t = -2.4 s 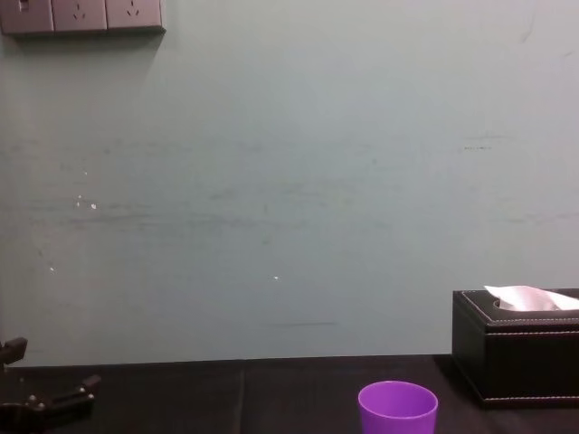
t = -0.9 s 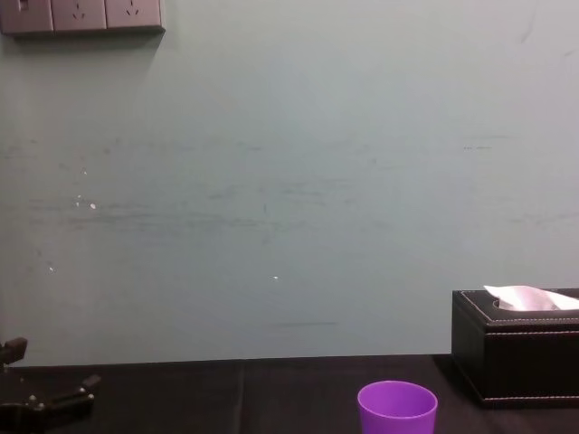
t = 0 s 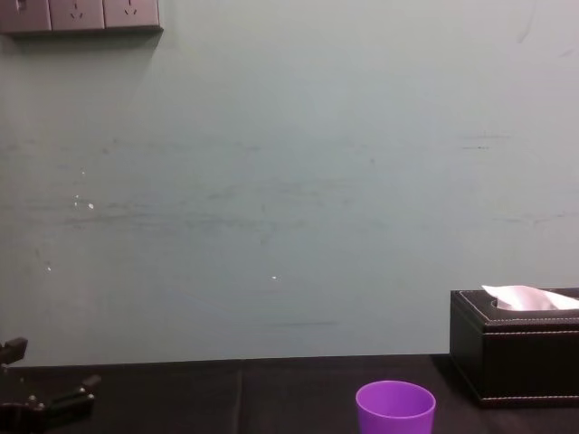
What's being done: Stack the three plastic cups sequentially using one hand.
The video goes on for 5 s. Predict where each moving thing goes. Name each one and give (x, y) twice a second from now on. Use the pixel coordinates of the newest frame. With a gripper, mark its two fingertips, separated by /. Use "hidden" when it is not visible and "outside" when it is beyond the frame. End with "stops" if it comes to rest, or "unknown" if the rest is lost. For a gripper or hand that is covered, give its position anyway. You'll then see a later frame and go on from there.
blue plastic cup: hidden hidden hidden hidden (514, 424) (515, 382) (472, 333) (442, 334) (411, 334) (403, 344) (399, 355)
right gripper: outside outside outside outside outside (479, 396)/(517, 365) (434, 330)/(476, 308) (404, 331)/(446, 309) (375, 333)/(417, 310) (367, 344)/(410, 320) (364, 358)/(407, 333)

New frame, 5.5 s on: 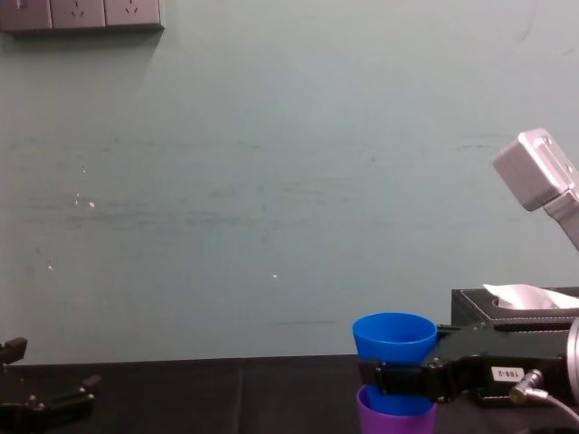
blue plastic cup: (396, 367) (397, 405) (397, 412) stops
right gripper: (362, 372)/(404, 345) (358, 374)/(410, 339) (357, 375)/(411, 338) (377, 359)/(429, 319) (451, 385)/(499, 361) (502, 409)/(548, 395) outside outside outside outside outside

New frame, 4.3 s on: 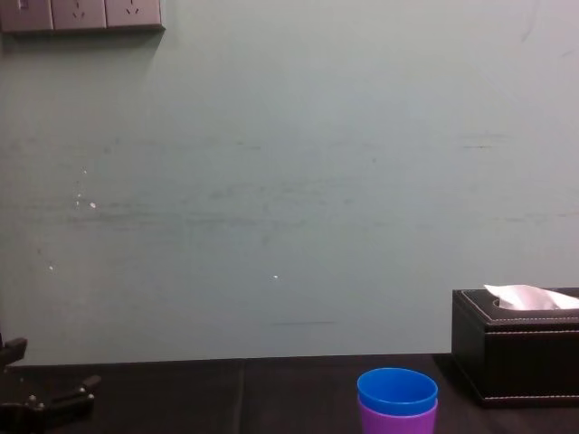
yellow-green plastic cup: hidden hidden hidden hidden hidden hidden hidden (413, 367) (412, 352) (410, 337) (407, 327)
right gripper: outside outside outside outside outside outside outside (390, 377)/(432, 344) (387, 358)/(426, 330) (385, 339)/(421, 315) (381, 325)/(415, 304)

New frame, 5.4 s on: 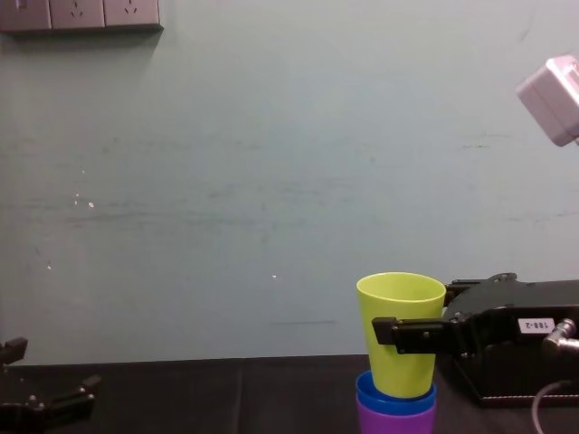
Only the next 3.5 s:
yellow-green plastic cup: (401, 332) (399, 337) (396, 349) (396, 363) (397, 402) stops
right gripper: (376, 330)/(409, 310) (375, 337)/(407, 316) (372, 351)/(405, 329) (370, 356)/(408, 331) (371, 357)/(424, 316) (387, 345)/(441, 307) (466, 364)/(521, 320) (546, 410)/(540, 370)

